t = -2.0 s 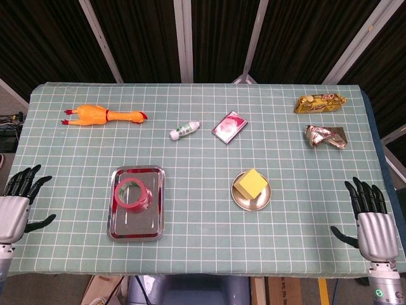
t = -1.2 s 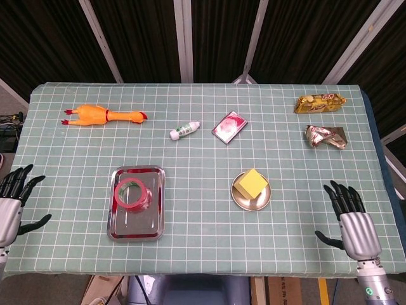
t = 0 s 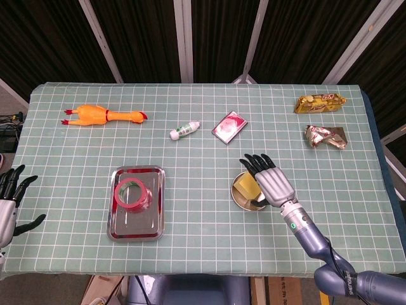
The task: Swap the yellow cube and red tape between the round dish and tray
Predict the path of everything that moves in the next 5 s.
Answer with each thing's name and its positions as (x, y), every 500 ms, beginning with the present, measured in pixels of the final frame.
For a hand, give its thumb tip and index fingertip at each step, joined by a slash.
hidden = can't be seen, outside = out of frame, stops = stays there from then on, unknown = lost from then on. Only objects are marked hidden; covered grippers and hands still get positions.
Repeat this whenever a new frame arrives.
yellow cube: (251, 184) (251, 184) (250, 184) (249, 182) (236, 176) (207, 168) (201, 173) stops
left robot hand: (45, 215)/(37, 177) (48, 216)/(41, 177) (48, 216)/(41, 177) (49, 217)/(42, 178) (48, 217)/(41, 178) (45, 214)/(36, 175) (42, 210)/(32, 171) (57, 213)/(52, 173) (91, 215)/(96, 174) (123, 216)/(137, 177) (134, 215)/(149, 179)
right robot hand: (251, 202)/(240, 159) (253, 201)/(242, 160) (256, 200)/(244, 164) (256, 194)/(244, 168) (243, 188)/(232, 161) (213, 180)/(202, 153) (209, 194)/(193, 158) (247, 190)/(237, 144) (293, 228)/(293, 180) (309, 235)/(314, 188) (315, 237)/(322, 190)

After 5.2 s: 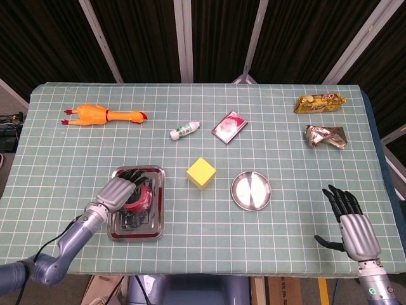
yellow cube: (201, 173) (201, 173) (201, 173) (201, 173) (201, 173) (201, 173) (201, 173) (201, 174) (202, 175) (200, 176) (178, 176)
red tape roll: (131, 194) (130, 194) (140, 197) (168, 204) (191, 214) (196, 216) stops
left robot hand: (133, 215)/(148, 179) (131, 213)/(143, 182) (140, 214)/(153, 187) (167, 222)/(183, 196) (186, 233)/(206, 208) (189, 223)/(210, 195) (194, 200)/(213, 170) (199, 192)/(216, 164) (201, 195)/(217, 169) (201, 191)/(214, 170) (179, 190)/(192, 169)
right robot hand: (315, 236)/(322, 189) (314, 236)/(323, 189) (314, 234)/(325, 187) (317, 232)/(329, 185) (321, 230)/(335, 184) (323, 229)/(338, 183) (326, 226)/(342, 181) (329, 225)/(346, 181) (329, 226)/(347, 181) (328, 226)/(345, 181) (326, 226)/(343, 181)

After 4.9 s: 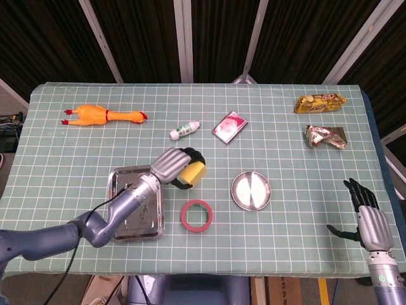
yellow cube: (190, 171) (129, 194) (125, 198) (124, 195) stops
red tape roll: (197, 215) (197, 215) (197, 215) (197, 215) (197, 215) (197, 215) (197, 215) (197, 216) (196, 217) (198, 211) (235, 184)
left robot hand: (192, 186)/(205, 164) (128, 209)/(141, 187) (122, 214)/(138, 186) (113, 212)/(124, 178) (75, 221)/(75, 184) (72, 218)/(70, 181) (70, 217)/(67, 179) (70, 216)/(67, 178) (70, 215)/(67, 177) (69, 214)/(65, 177) (67, 214)/(62, 177)
right robot hand: (327, 226)/(344, 180) (324, 226)/(340, 181) (325, 227)/(341, 182) (306, 231)/(314, 185) (242, 243)/(227, 196) (199, 252)/(178, 208) (194, 241)/(175, 200) (198, 238)/(181, 199) (198, 235)/(183, 200) (198, 229)/(186, 198) (232, 201)/(225, 170)

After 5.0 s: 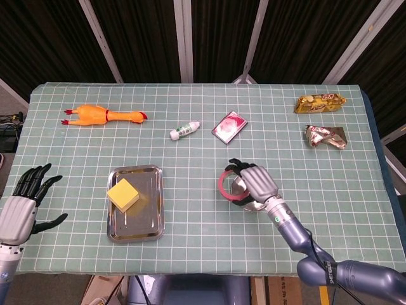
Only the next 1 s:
red tape roll: (235, 184) (254, 184) (250, 192)
right robot hand: (232, 201)/(225, 170) (251, 200)/(246, 169) (248, 208)/(242, 178)

